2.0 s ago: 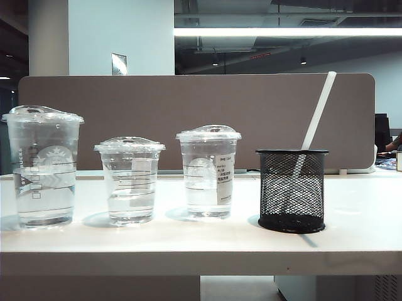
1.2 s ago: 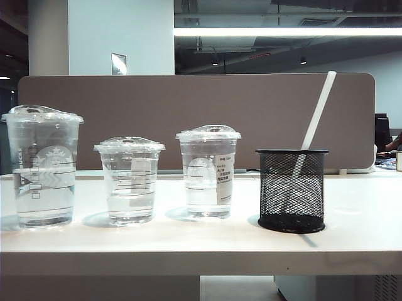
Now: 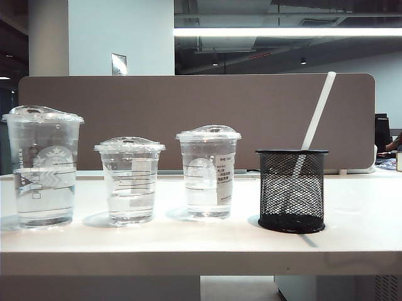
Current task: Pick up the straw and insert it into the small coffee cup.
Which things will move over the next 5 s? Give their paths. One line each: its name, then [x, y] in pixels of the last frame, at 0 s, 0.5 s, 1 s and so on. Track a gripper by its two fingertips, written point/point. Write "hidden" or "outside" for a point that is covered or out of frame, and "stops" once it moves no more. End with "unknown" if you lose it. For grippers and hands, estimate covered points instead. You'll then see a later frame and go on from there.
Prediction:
white straw: [307, 147] [307, 147] [307, 147] [307, 147] [307, 147] [307, 147] [307, 147] [307, 147] [304, 147] [296, 147] [309, 148]
black mesh pen holder: [292, 191] [292, 191] [292, 191] [292, 191] [292, 191] [292, 191] [292, 191] [292, 191] [293, 190] [295, 189] [315, 186]
robot's right gripper: outside outside outside outside outside [381, 81]/[381, 81] [387, 133]/[387, 133] [365, 157]/[366, 157] [313, 179]/[313, 179] [273, 175]/[273, 176] [294, 176]/[294, 176]

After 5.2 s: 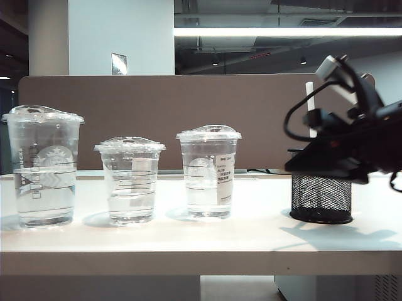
white straw: [315, 149] [315, 149] [315, 149] [312, 143] [308, 122] [307, 73] hidden [146, 48] [139, 64] [138, 97] [137, 141]
black mesh pen holder: [322, 186] [322, 186] [322, 186] [321, 185] [318, 185] [313, 184] stops
robot's right gripper: [290, 172]/[290, 172] [315, 142]/[336, 144] [321, 142]/[341, 135] [300, 145]/[314, 140] [299, 123]/[301, 123] outside outside [149, 33]/[151, 34] [137, 39]/[139, 40] [141, 49]/[143, 50] [108, 58]/[155, 73]

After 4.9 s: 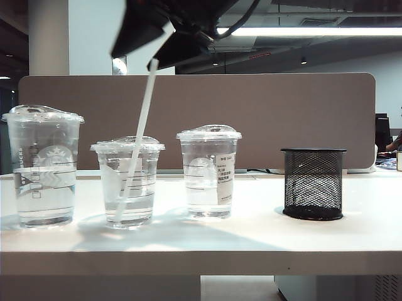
robot's right gripper: [117, 63]/[149, 74] outside outside outside [378, 1]/[378, 1] [373, 125]/[373, 125] [373, 131]/[374, 131] [399, 124]/[399, 124] outside outside outside

